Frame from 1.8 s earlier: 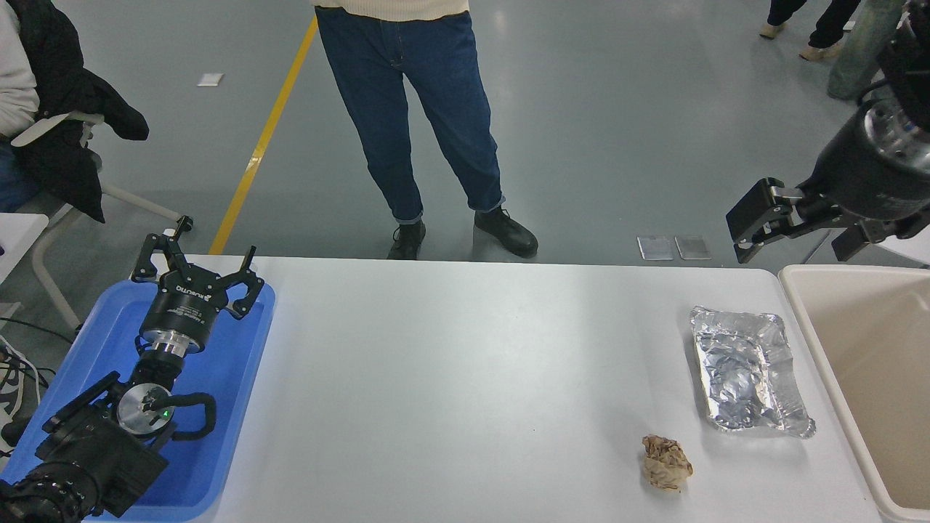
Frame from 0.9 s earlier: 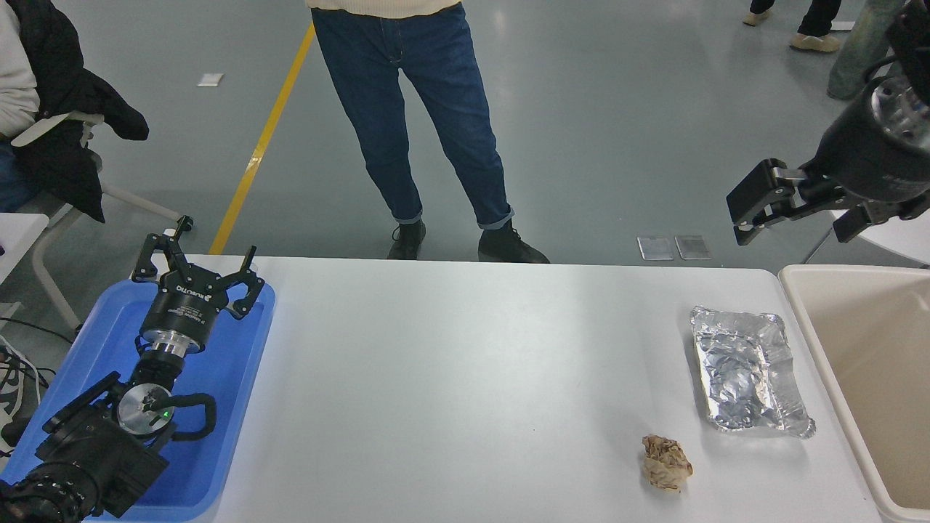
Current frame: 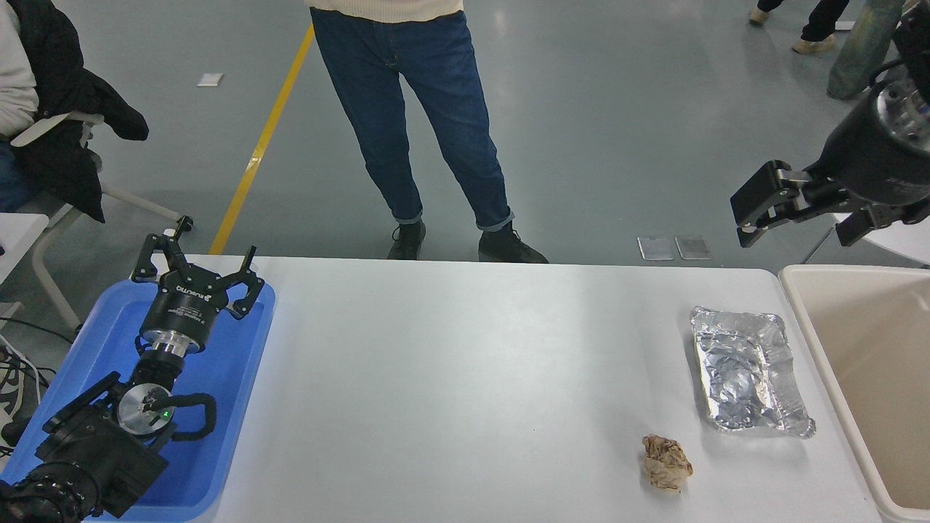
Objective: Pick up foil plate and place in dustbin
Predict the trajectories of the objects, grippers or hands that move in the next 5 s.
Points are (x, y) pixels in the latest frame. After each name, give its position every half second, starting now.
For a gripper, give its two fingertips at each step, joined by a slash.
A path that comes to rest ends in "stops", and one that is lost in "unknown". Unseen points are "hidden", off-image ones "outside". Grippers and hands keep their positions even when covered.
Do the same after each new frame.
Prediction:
crinkled aluminum foil plate: (748, 372) (748, 372) (748, 372) (748, 372) (748, 372) (748, 372) (748, 372) (762, 362) (765, 360) (751, 312) (764, 251)
robot's right gripper: (750, 236)/(843, 235) (760, 250)/(851, 257) (739, 291)/(821, 306) (758, 305)/(831, 322) (786, 330)/(855, 344) (784, 381)/(847, 391) (788, 400)/(803, 403) (796, 407)/(796, 407) (806, 403)/(806, 403) (791, 396)/(791, 396) (823, 280)/(823, 280)

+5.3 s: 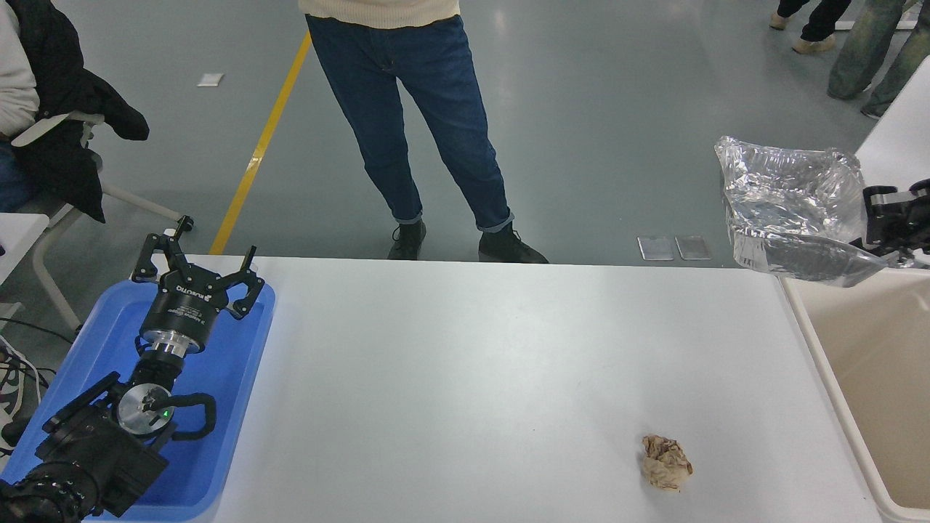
crinkled aluminum foil plate: (802, 212) (863, 209) hidden hidden (927, 331) (920, 343) hidden hidden hidden hidden hidden
robot's right gripper: (860, 252)/(860, 252) outside outside outside outside outside outside outside outside (925, 359)/outside (892, 320)/outside

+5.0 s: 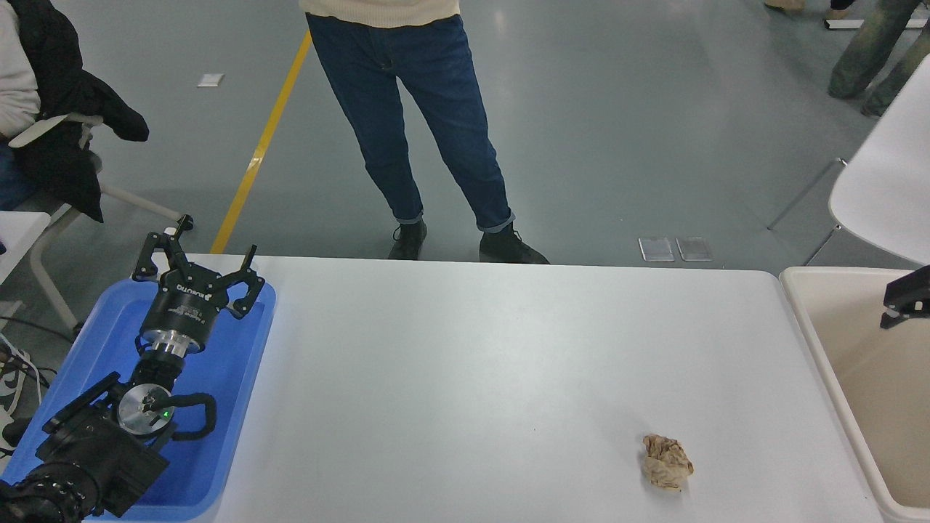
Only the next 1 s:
robot's right gripper: (892, 319)/outside (868, 285)/outside (812, 255)/(907, 255)

